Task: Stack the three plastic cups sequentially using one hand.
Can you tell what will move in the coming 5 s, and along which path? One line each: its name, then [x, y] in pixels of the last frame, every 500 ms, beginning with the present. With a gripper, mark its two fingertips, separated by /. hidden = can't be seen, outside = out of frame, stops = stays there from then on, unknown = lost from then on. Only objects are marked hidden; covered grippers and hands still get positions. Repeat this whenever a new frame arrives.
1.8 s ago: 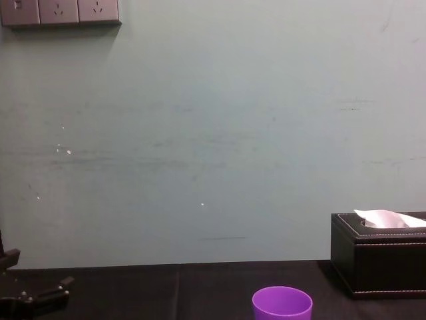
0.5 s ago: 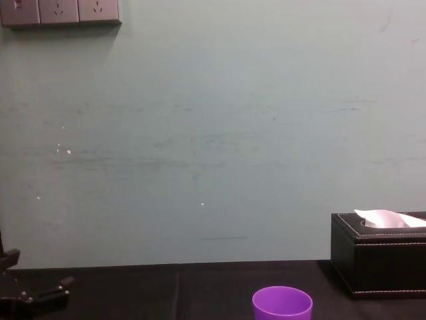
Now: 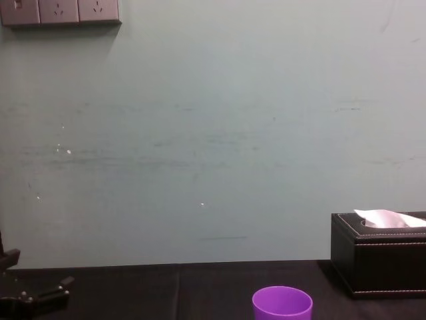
lime green plastic cup: hidden hidden hidden hidden hidden [406, 305] [370, 264] [337, 261] [305, 259] [292, 258] [288, 260]
right gripper: outside outside outside outside outside [382, 309]/[413, 288] [339, 266]/[373, 243] [308, 263]/[340, 240] [277, 261]/[307, 237] [265, 260]/[295, 237] [261, 262]/[290, 239]

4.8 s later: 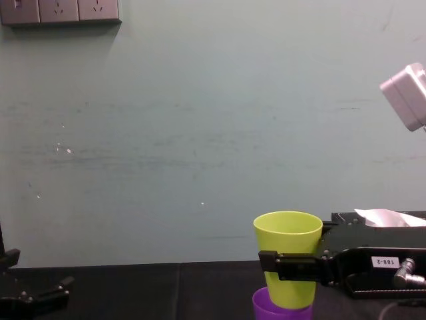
lime green plastic cup: [289, 259] [286, 261] [286, 269] [284, 275] [283, 281] [283, 285] [283, 308] [283, 317] stops
right gripper: [262, 261]/[292, 237] [260, 264]/[289, 241] [259, 271]/[285, 247] [257, 276]/[284, 251] [256, 283]/[283, 258] [255, 284]/[285, 257] [254, 287]/[287, 255] [270, 276]/[304, 241] [324, 297]/[350, 257] outside outside

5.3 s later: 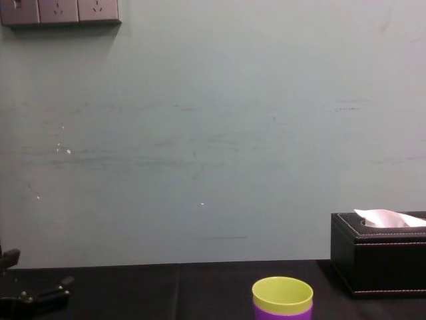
blue plastic cup: hidden hidden hidden hidden hidden hidden hidden hidden [332, 319] [328, 273] [307, 252]
right gripper: outside outside outside outside outside outside outside outside [313, 319]/[334, 301] [311, 274]/[329, 250] [290, 251]/[308, 229]

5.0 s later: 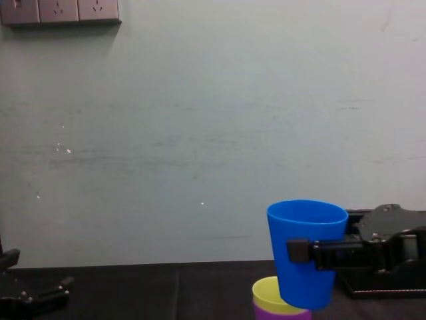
blue plastic cup: [307, 252] [295, 250] [288, 249] [284, 250] [282, 255] [283, 260] [283, 263] [283, 310] stops
right gripper: [290, 251]/[308, 229] [278, 250]/[295, 229] [271, 248]/[289, 228] [266, 249]/[284, 229] [266, 254]/[283, 234] [265, 258]/[285, 237] [264, 261]/[288, 238] [263, 263]/[292, 235] [273, 247]/[304, 222] [346, 260]/[380, 238] [395, 299]/[420, 275]

